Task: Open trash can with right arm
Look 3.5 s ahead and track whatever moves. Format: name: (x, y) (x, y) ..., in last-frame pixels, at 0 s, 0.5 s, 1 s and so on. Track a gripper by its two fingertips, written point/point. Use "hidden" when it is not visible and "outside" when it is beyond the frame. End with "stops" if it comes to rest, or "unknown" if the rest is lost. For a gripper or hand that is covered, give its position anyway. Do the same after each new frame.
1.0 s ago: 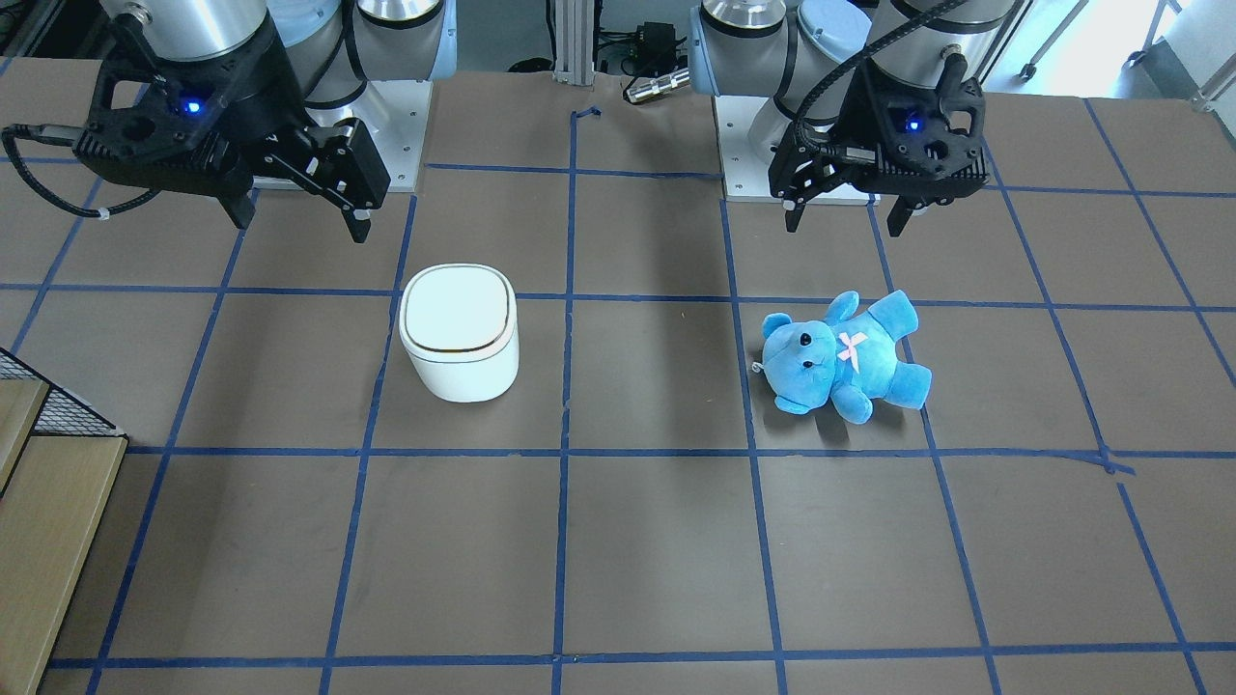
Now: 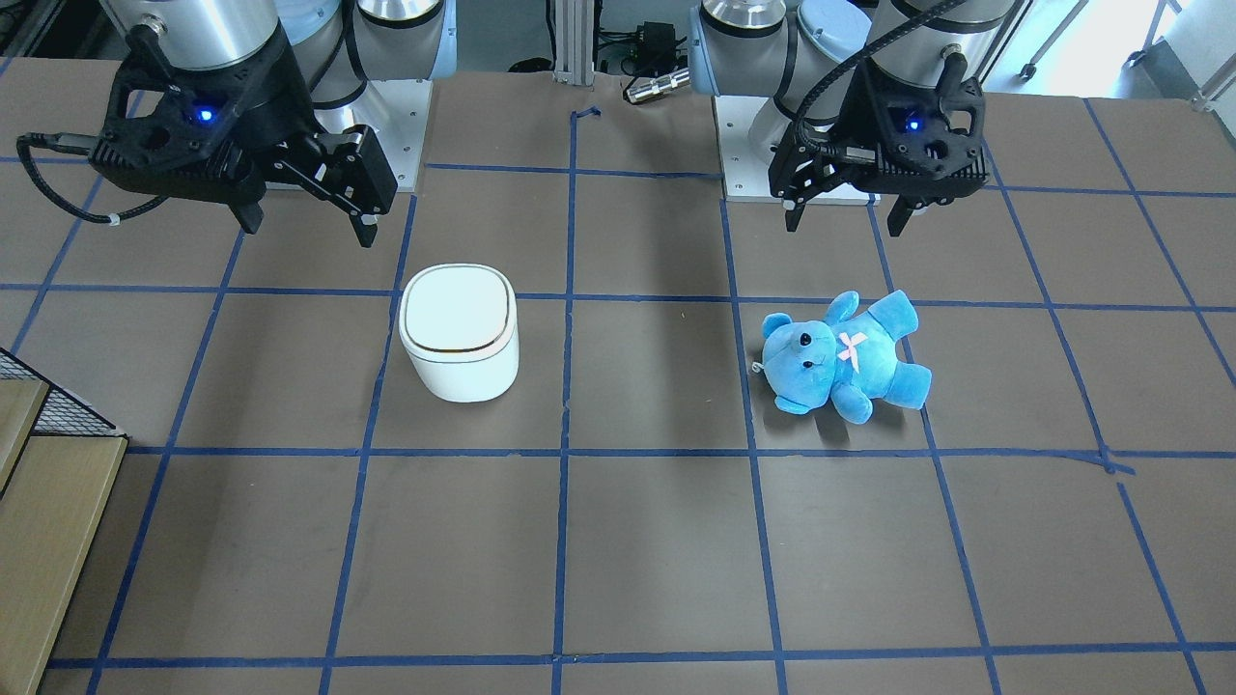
robot's right gripper: (365, 238)/(260, 224) (392, 241)/(344, 234) (420, 279)/(419, 279) (426, 306)/(426, 306) (423, 304)/(423, 304) (427, 305)/(410, 303) (438, 261)/(349, 254) (439, 235)/(336, 229)

